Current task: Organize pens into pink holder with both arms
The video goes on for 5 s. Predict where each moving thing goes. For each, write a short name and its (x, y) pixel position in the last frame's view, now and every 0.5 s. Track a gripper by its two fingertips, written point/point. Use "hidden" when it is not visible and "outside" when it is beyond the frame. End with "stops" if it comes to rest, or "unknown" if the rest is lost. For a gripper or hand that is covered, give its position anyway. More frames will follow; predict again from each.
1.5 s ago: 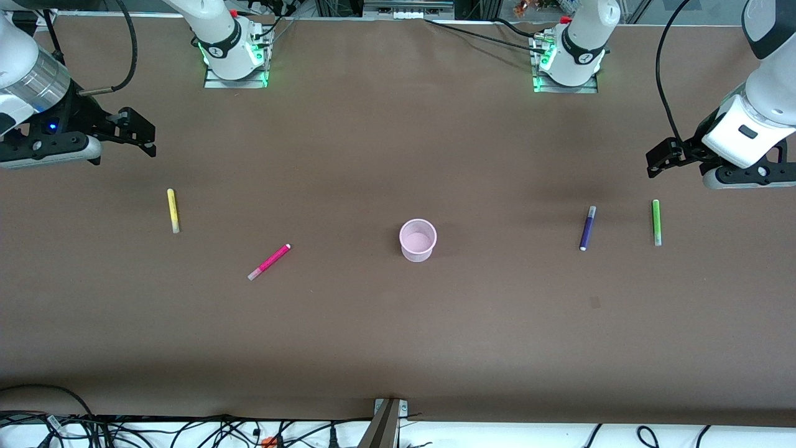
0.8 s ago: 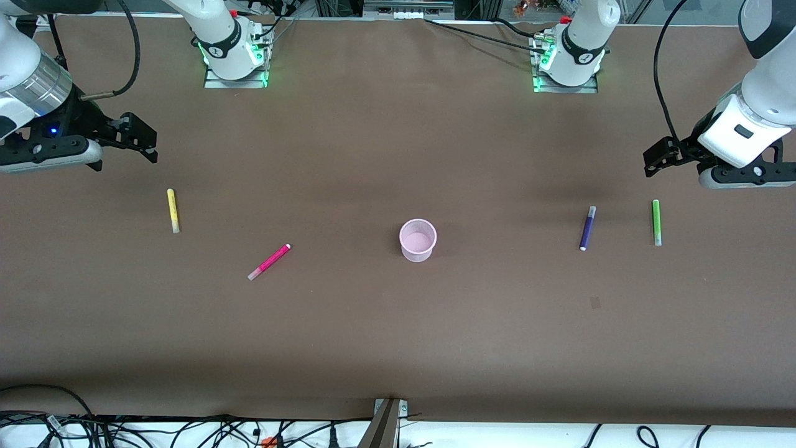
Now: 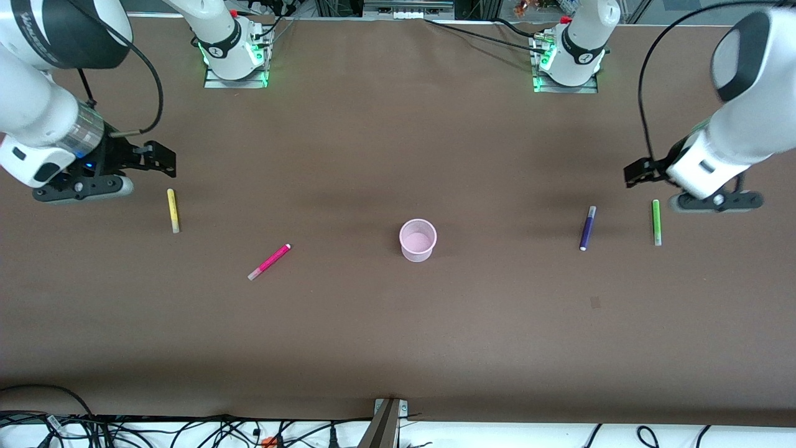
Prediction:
pink pen: (270, 261) (270, 261) (270, 261) (270, 261) (270, 261) (271, 261) (276, 250) (278, 223) (277, 201) (261, 189) (235, 184)
purple pen: (587, 228) (587, 228) (587, 228) (587, 228) (587, 228) (587, 228) (588, 227) (588, 226) (580, 225) (546, 224) (492, 225)
robot's left gripper: (627, 183)/(672, 182) (597, 212)/(636, 212) (575, 224)/(610, 231) (575, 227)/(606, 240) (575, 237)/(594, 245) (574, 238)/(587, 244) (578, 242)/(584, 244) (576, 241)/(582, 244) (571, 237)/(576, 241) (549, 232)/(551, 238) (489, 226)/(489, 234)
robot's right gripper: (125, 180)/(171, 174) (188, 190)/(224, 202) (238, 215)/(265, 233) (263, 234)/(287, 251) (273, 248)/(287, 259) (278, 253)/(284, 257) (285, 242)/(290, 245) (274, 205)/(279, 209) (269, 177)/(274, 182) (288, 179)/(292, 184) (240, 168)/(244, 174)

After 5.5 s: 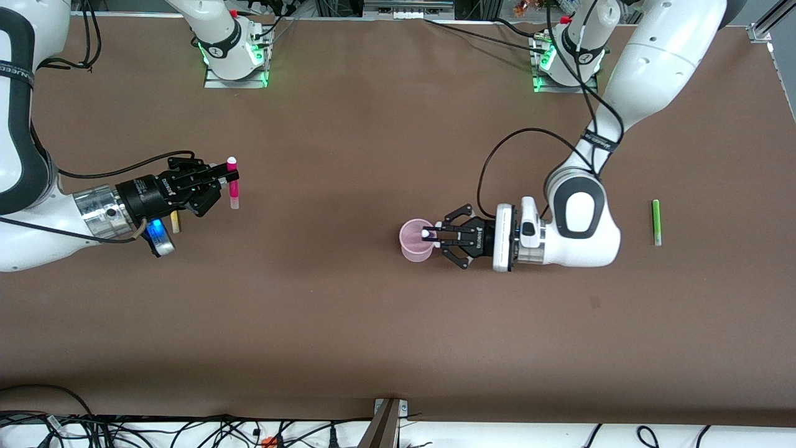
pink pen: (233, 183) (239, 182) (293, 190) (346, 197) (415, 205) (427, 216) (422, 233) stops
purple pen: (432, 230) (418, 234) (416, 238) (415, 242) stops
robot's left gripper: (423, 230)/(422, 238) (410, 224)/(409, 234) (441, 204)/(436, 244) (538, 186)/(532, 227) (580, 181)/(592, 216) (598, 185)/(634, 211) (624, 162)/(675, 179) (646, 165)/(699, 167) (625, 163)/(675, 165) (626, 161)/(676, 161) (628, 156)/(678, 157)
robot's right gripper: (234, 167)/(238, 172) (240, 164)/(243, 170) (268, 167)/(272, 173) (345, 181)/(349, 187) (430, 194)/(433, 201) (439, 205)/(441, 211) (434, 209)/(438, 221) (424, 208)/(436, 239) (373, 197)/(392, 224) (273, 159)/(302, 173) (176, 146)/(216, 147)

